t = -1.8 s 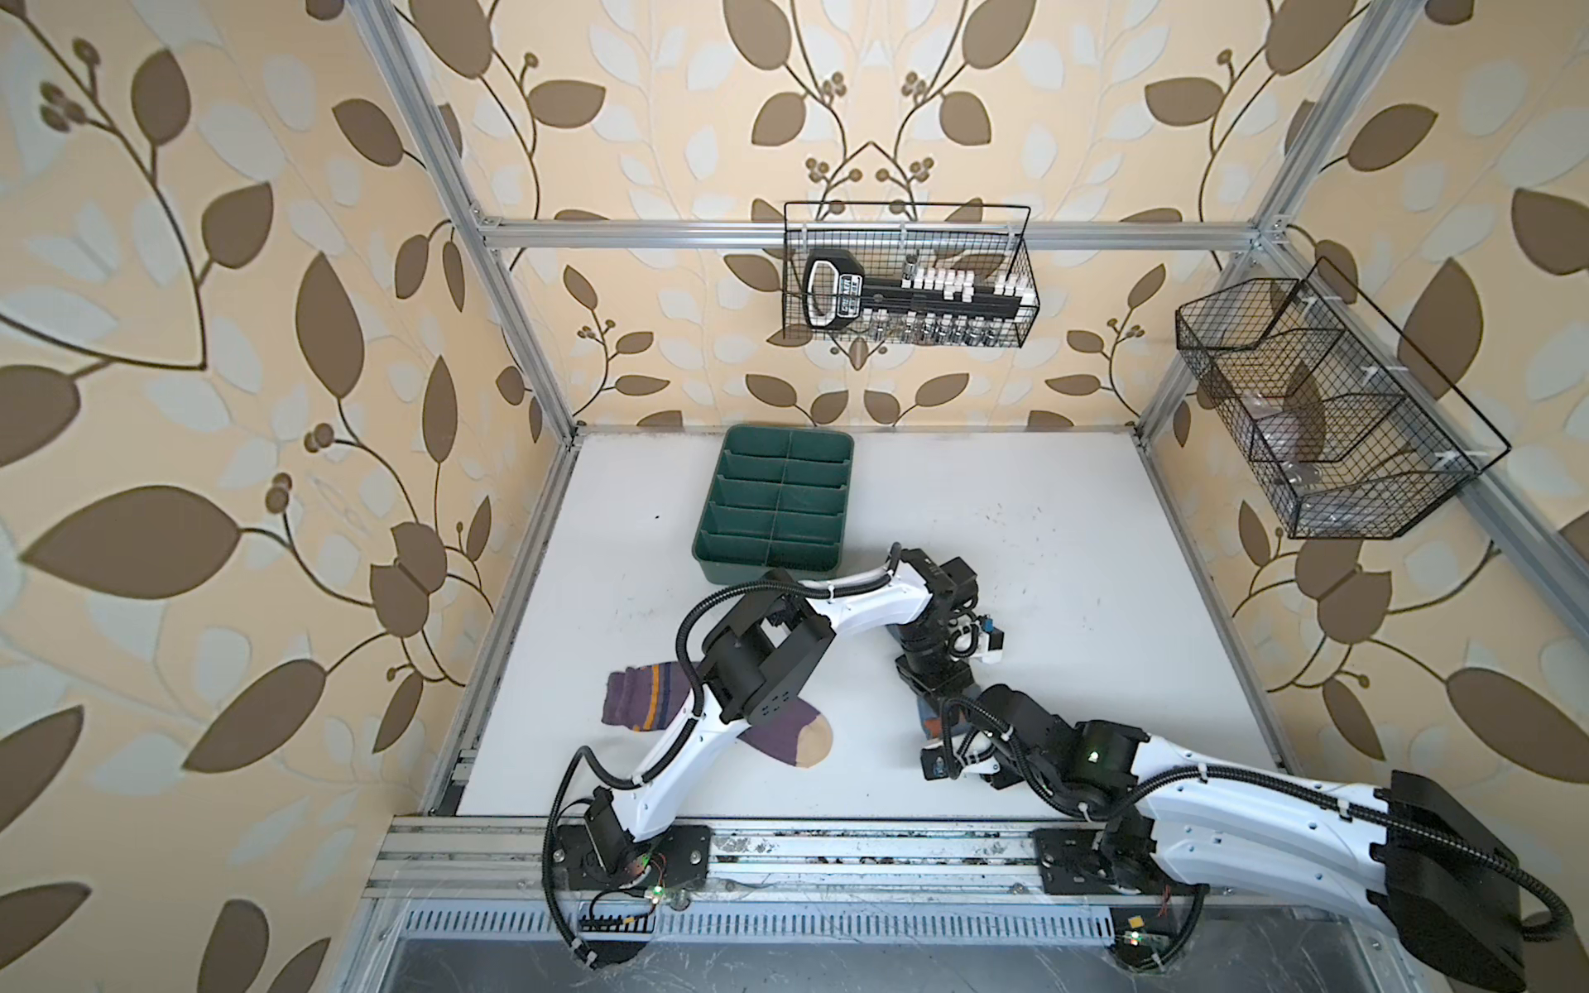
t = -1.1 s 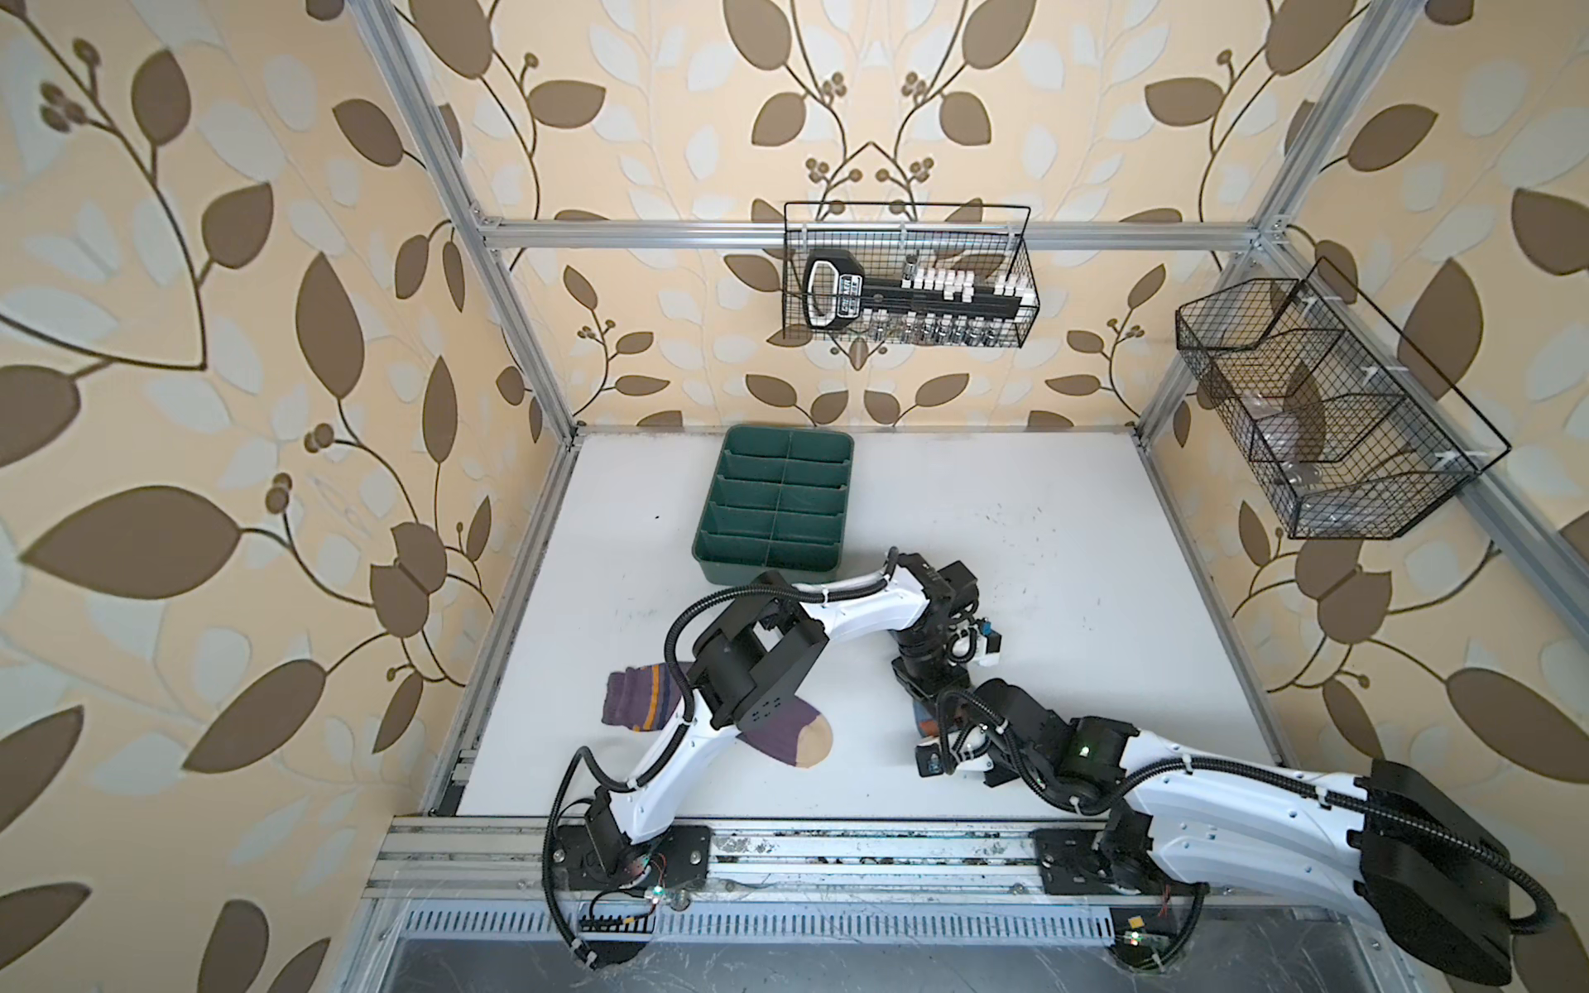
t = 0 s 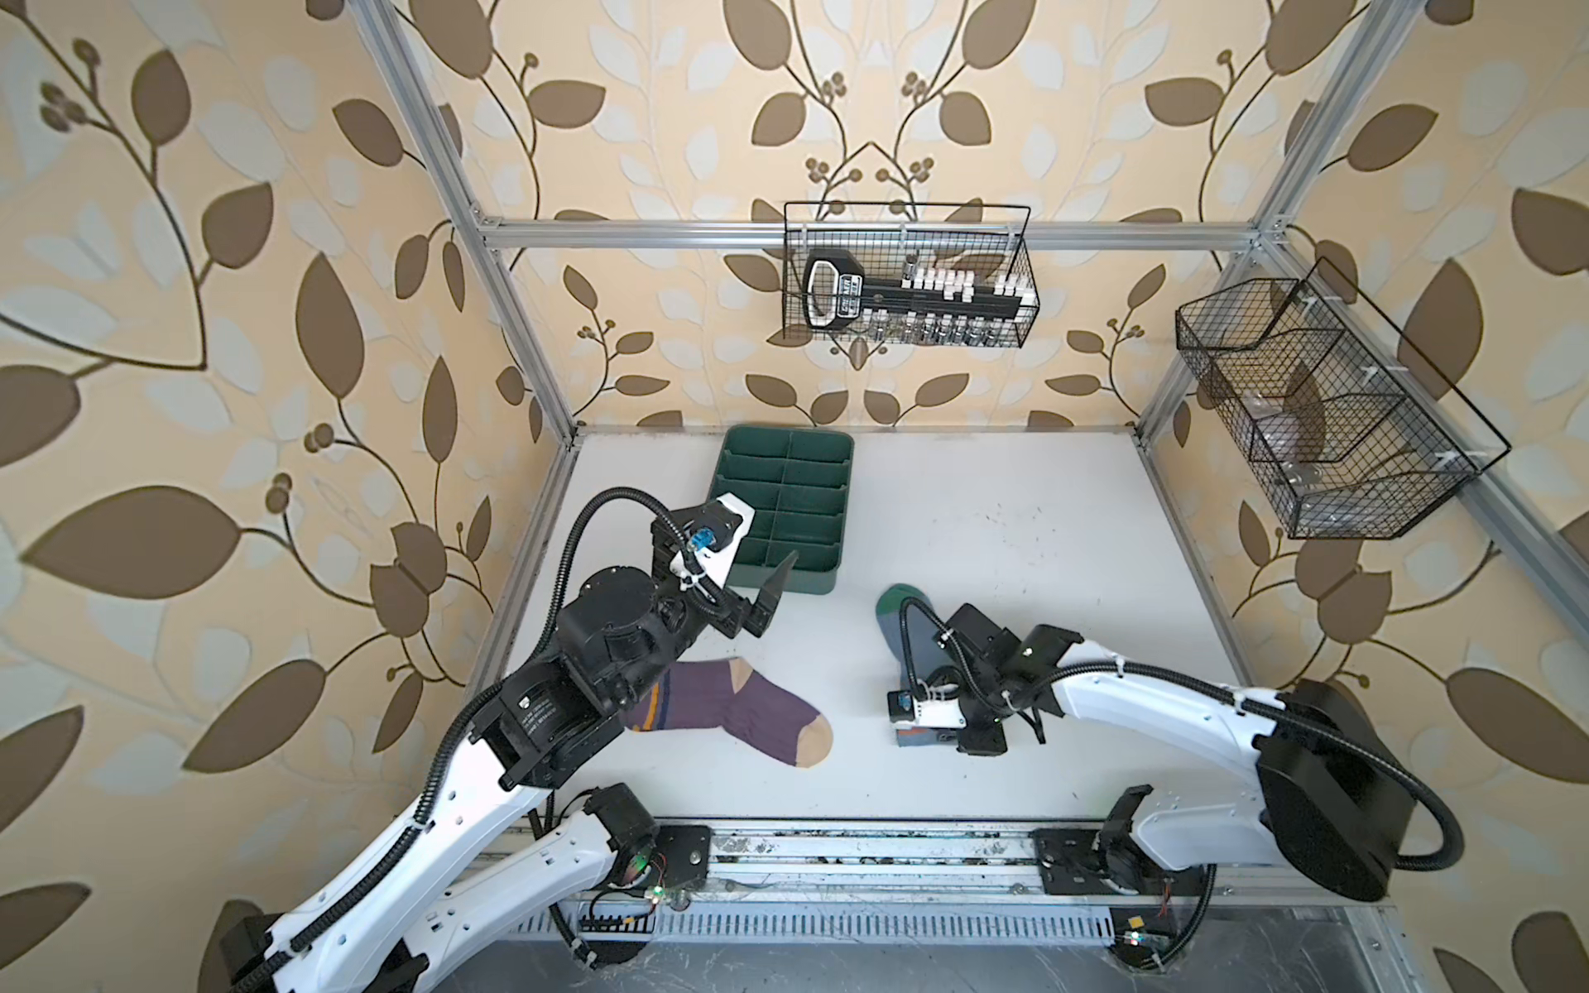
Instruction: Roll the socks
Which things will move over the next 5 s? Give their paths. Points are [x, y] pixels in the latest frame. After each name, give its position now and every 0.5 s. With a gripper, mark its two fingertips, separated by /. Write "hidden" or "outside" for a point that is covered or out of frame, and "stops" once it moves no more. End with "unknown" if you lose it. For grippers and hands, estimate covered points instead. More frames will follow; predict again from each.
robot's left gripper: [726, 506]/[796, 555] [817, 580]/[858, 647] [880, 681]/[881, 758] [889, 715]/[882, 784] [899, 702]/[897, 749] [892, 715]/[889, 749] [899, 736]/[899, 752] [896, 726]/[896, 728] [885, 695]/[890, 737] [883, 690]/[889, 743] [897, 720]/[898, 737]
robot's right gripper: [941, 737]/[941, 735] [931, 721]/[931, 719] [933, 715]/[933, 713] [929, 719]/[928, 717] [923, 726]/[923, 725] [923, 742]/[923, 740] [916, 741]/[916, 739] [914, 733]/[915, 726] stops

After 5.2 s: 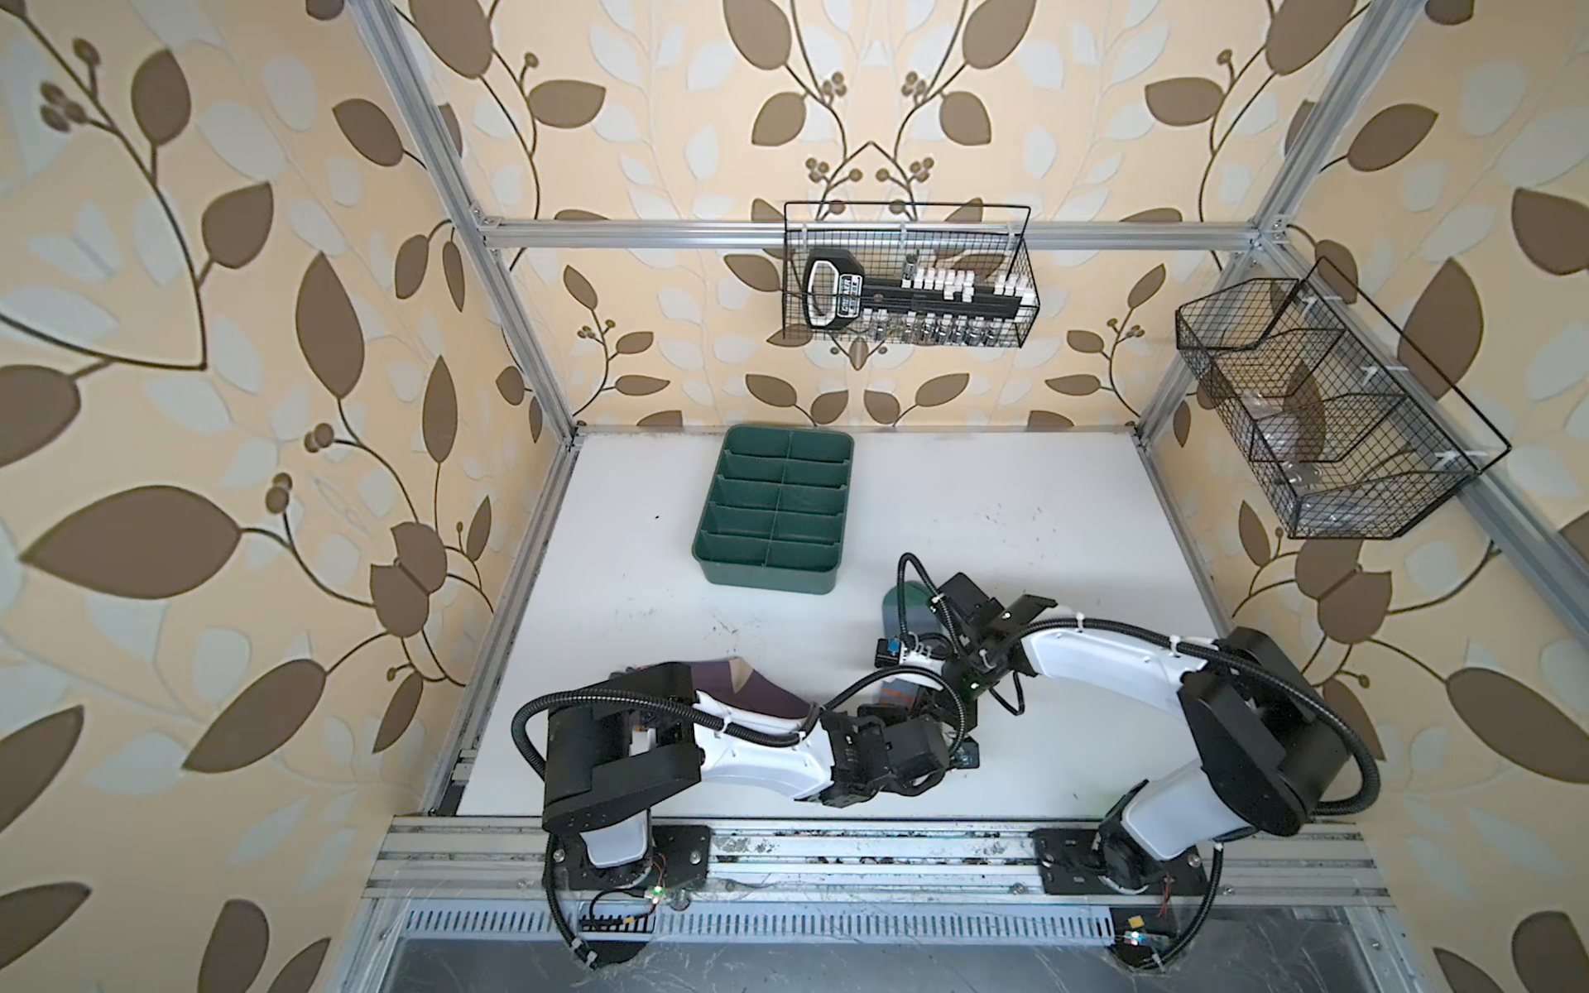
robot's left gripper: [902, 727]/[902, 729] [900, 743]/[901, 745] [909, 739]/[909, 742] [924, 713]/[925, 715] [924, 713]/[926, 715] [923, 712]/[924, 714] [893, 688]/[912, 707] [816, 567]/[846, 595] [845, 645]/[860, 700] [874, 713]/[874, 755] [880, 731]/[880, 733]
robot's right gripper: [914, 719]/[914, 717] [1006, 558]/[1048, 539] [1047, 568]/[1092, 544] [989, 755]/[988, 705] [945, 736]/[943, 692] [935, 713]/[934, 706] [934, 721]/[934, 715] [931, 740]/[930, 735] [923, 742]/[924, 737] stops

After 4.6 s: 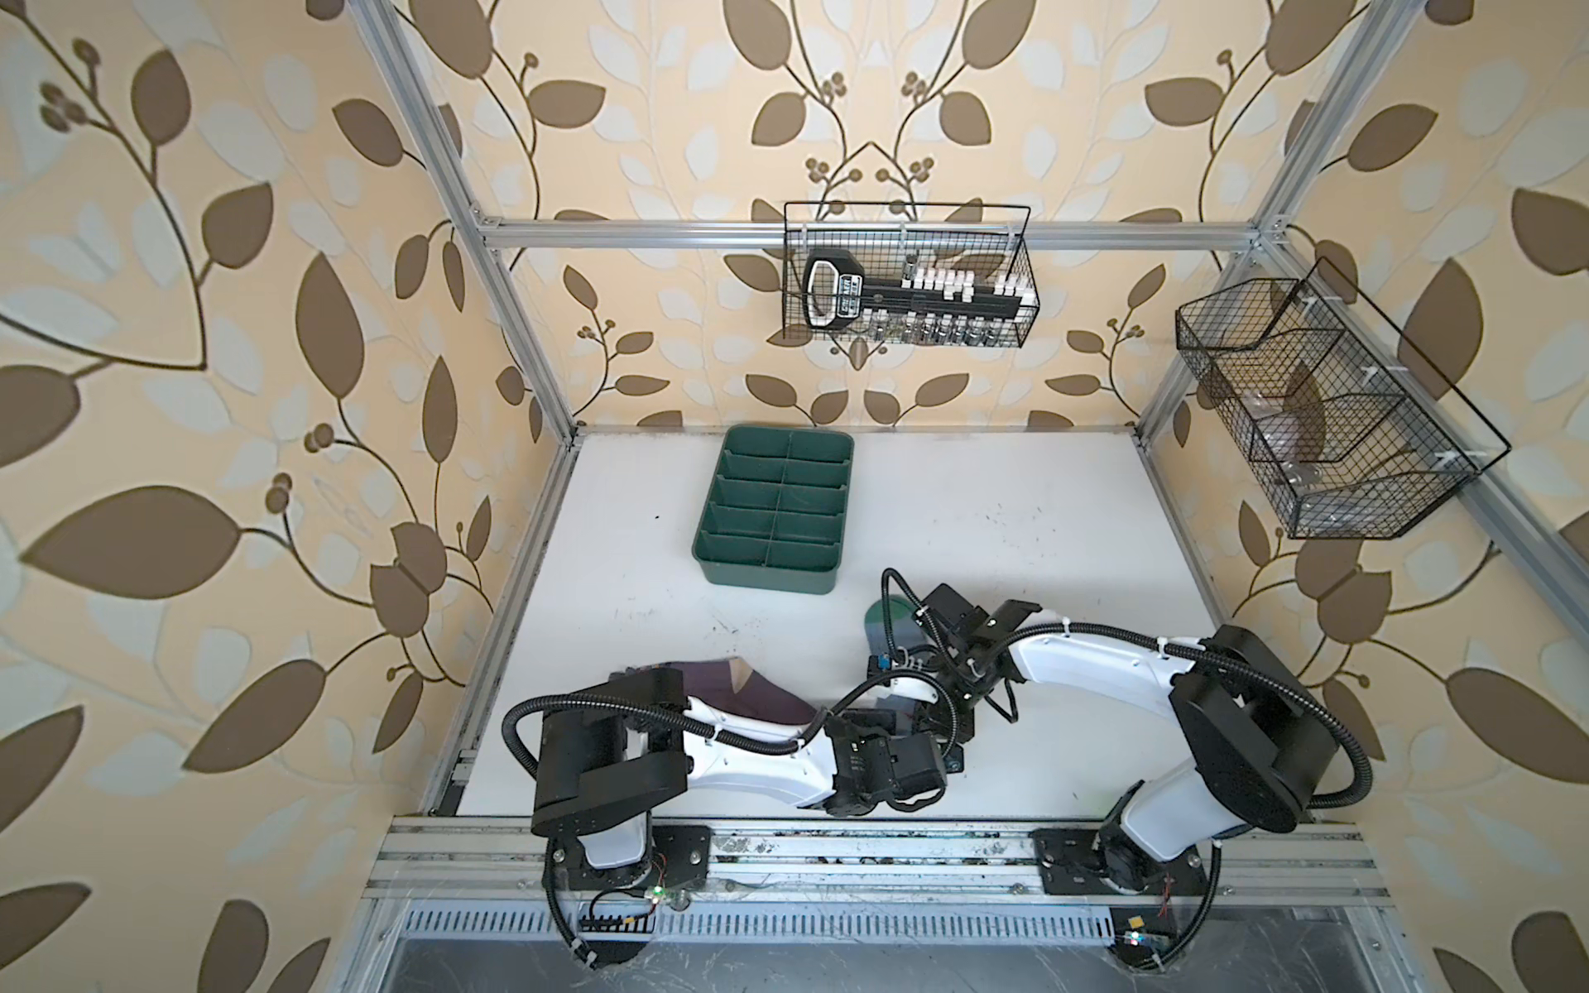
robot's left gripper: [876, 711]/[876, 748] [884, 734]/[884, 736] [893, 745]/[893, 747] [886, 731]/[887, 732] [883, 726]/[884, 727] [883, 725]/[884, 727] [882, 725]/[884, 727] [860, 687]/[881, 710] [784, 570]/[825, 606] [793, 600]/[825, 657] [859, 702]/[859, 753]
robot's right gripper: [916, 734]/[916, 730] [921, 727]/[922, 719] [946, 657]/[963, 629] [1046, 600]/[1099, 568] [989, 753]/[988, 693] [936, 756]/[931, 708] [922, 717]/[922, 715] [914, 725]/[914, 723] [902, 744]/[902, 742] [889, 740]/[889, 738] [888, 733]/[888, 732]

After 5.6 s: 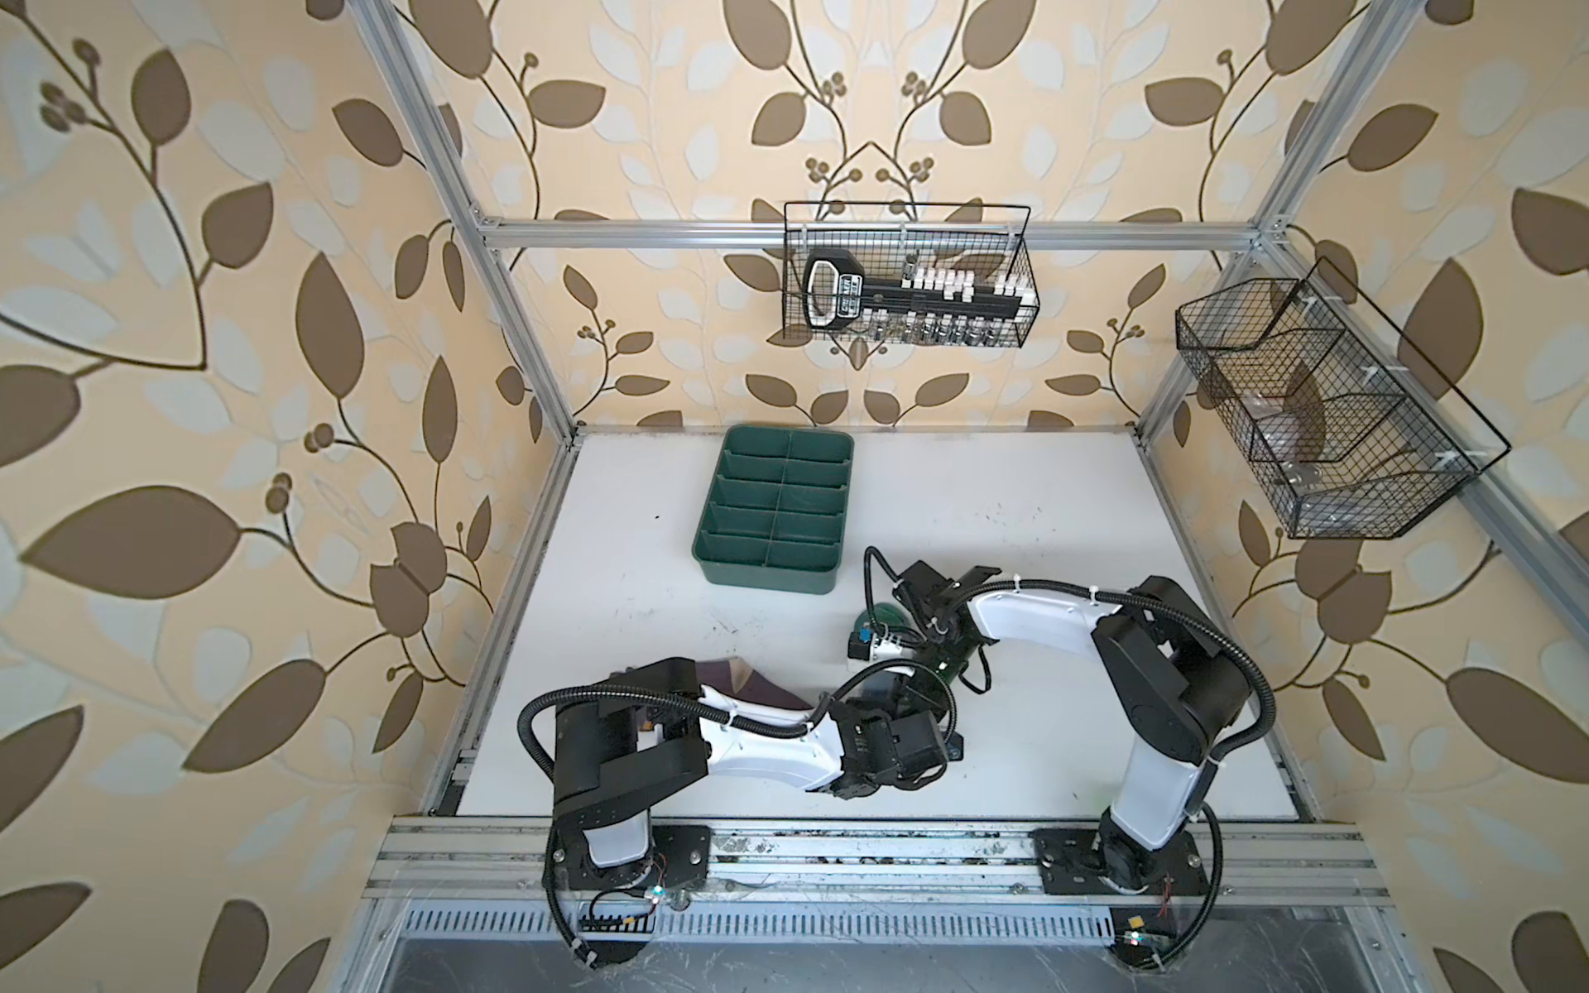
robot's left gripper: [876, 712]/[876, 726] [880, 711]/[880, 716] [883, 722]/[883, 727] [883, 725]/[883, 730] [883, 735]/[884, 740] [898, 745]/[899, 750] [902, 729]/[905, 732] [901, 725]/[904, 729] stops
robot's right gripper: [893, 726]/[893, 725] [916, 681]/[922, 659] [886, 602]/[902, 589] [870, 629]/[887, 619] [903, 606]/[922, 601] [951, 518]/[980, 511] [986, 619]/[1007, 596] [943, 765]/[938, 732] [915, 730]/[912, 712] [908, 719]/[908, 717] [936, 735]/[937, 698]

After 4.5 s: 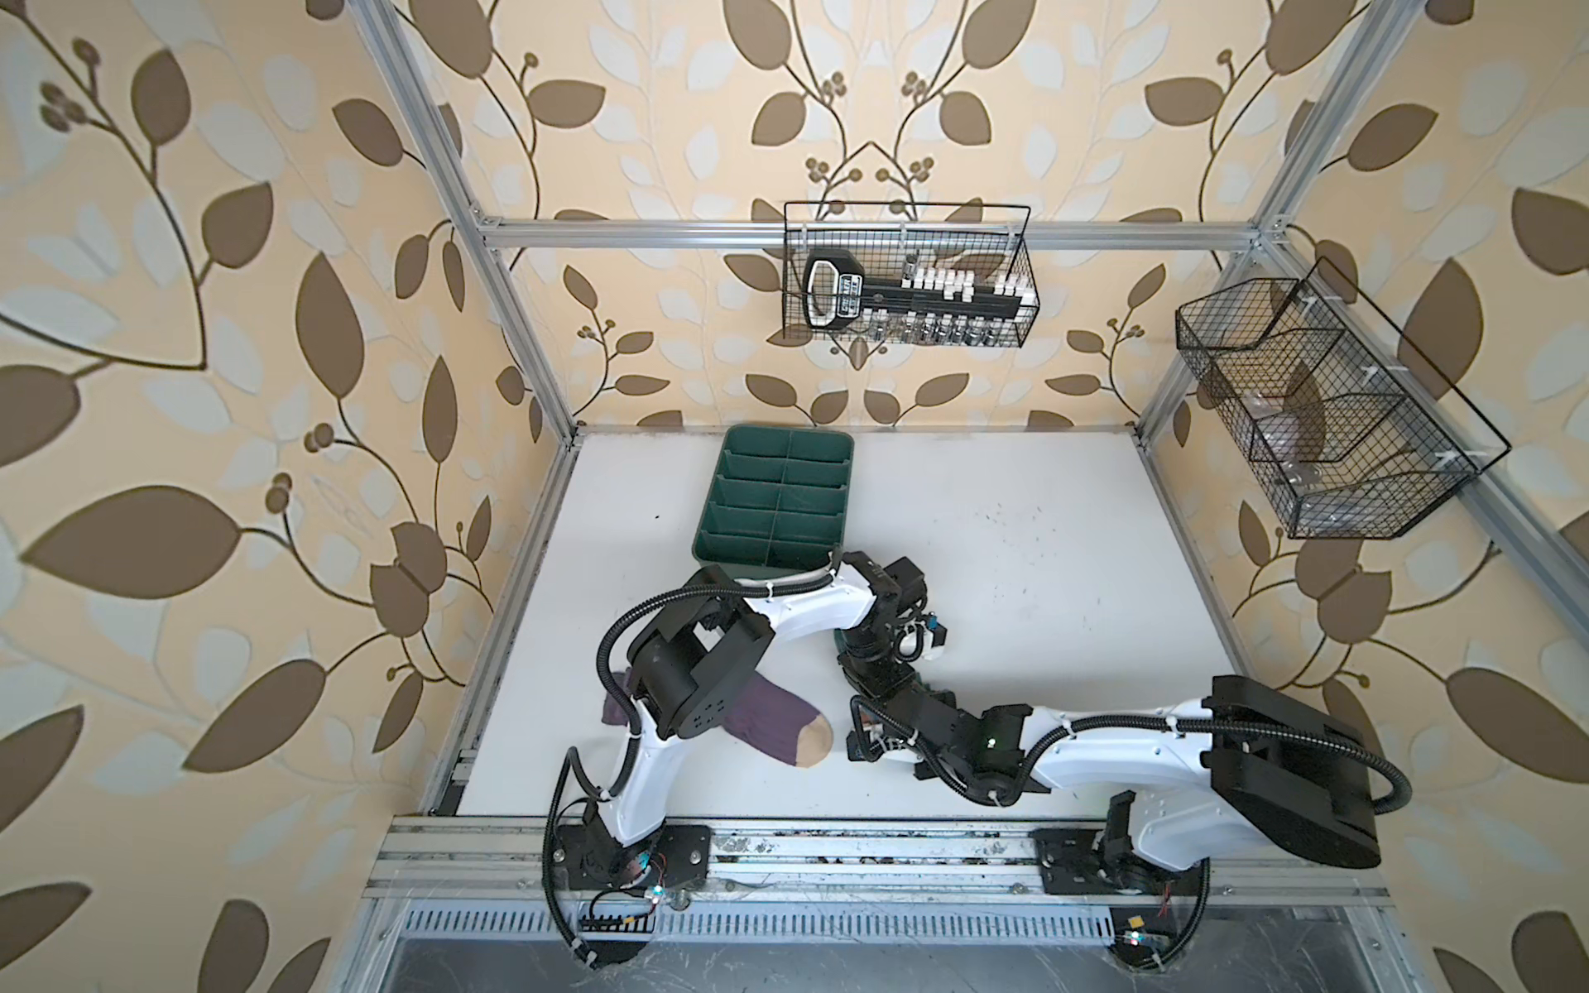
robot's left gripper: [887, 713]/[896, 721] [891, 717]/[895, 721] [893, 718]/[896, 722] [891, 720]/[894, 724] [881, 715]/[893, 726] [861, 672]/[884, 697] [862, 630]/[884, 650] [860, 643]/[881, 662] [873, 666]/[895, 687] [870, 655]/[876, 660] [856, 642]/[856, 643]
robot's right gripper: [908, 719]/[908, 717] [936, 733]/[937, 695] [932, 734]/[929, 700] [913, 716]/[912, 687] [905, 711]/[905, 708] [920, 743]/[920, 740] [924, 761]/[924, 758] stops

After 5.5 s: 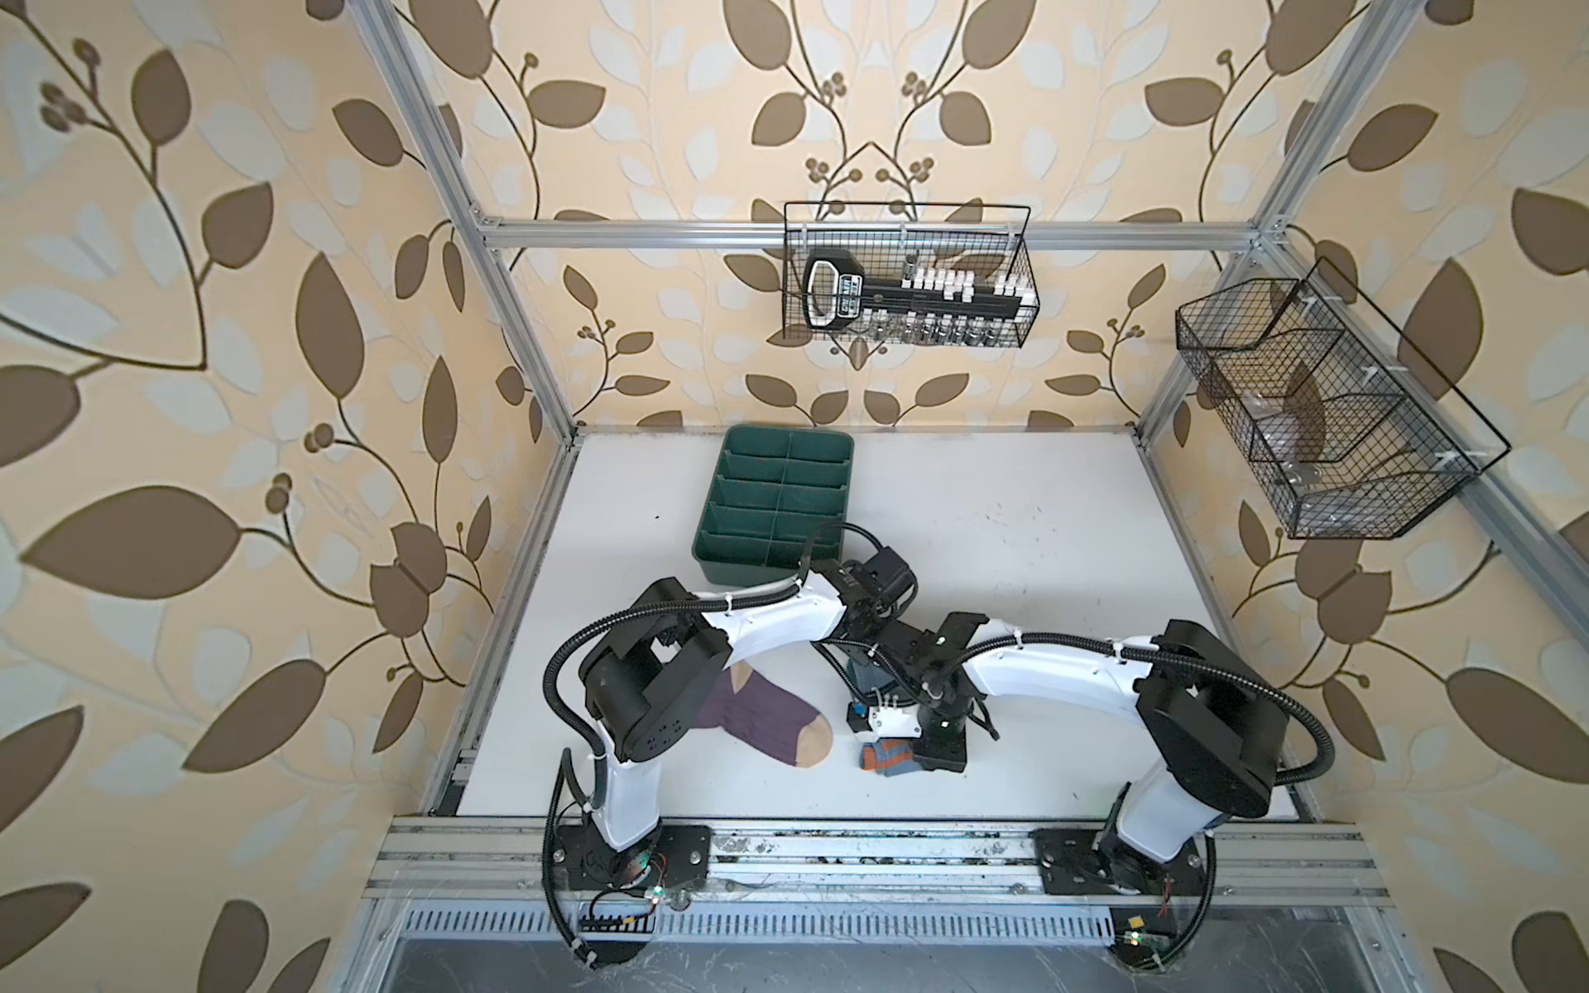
blue sock with green toe and orange stripes: [881, 710] [887, 708] [890, 706] [891, 705] [891, 705] [887, 701] [888, 705] [898, 711] [909, 714] stops
robot's left gripper: [842, 624]/[864, 642] [800, 526]/[845, 561] [848, 649]/[864, 705] [887, 723]/[890, 776] [887, 724]/[891, 776] [895, 745]/[895, 747] [897, 752]/[898, 759] [898, 756]/[899, 763] [908, 755]/[911, 760] [920, 757]/[922, 762] [922, 757]/[924, 762]
robot's right gripper: [929, 766]/[929, 763] [930, 764]/[930, 761] [928, 760]/[928, 758] [928, 759]/[928, 757] [928, 759]/[928, 756] [925, 749]/[926, 747] [927, 652]/[957, 590] [1022, 596]/[1087, 551] [972, 737]/[987, 669] [958, 774]/[944, 721] [945, 753]/[939, 728]

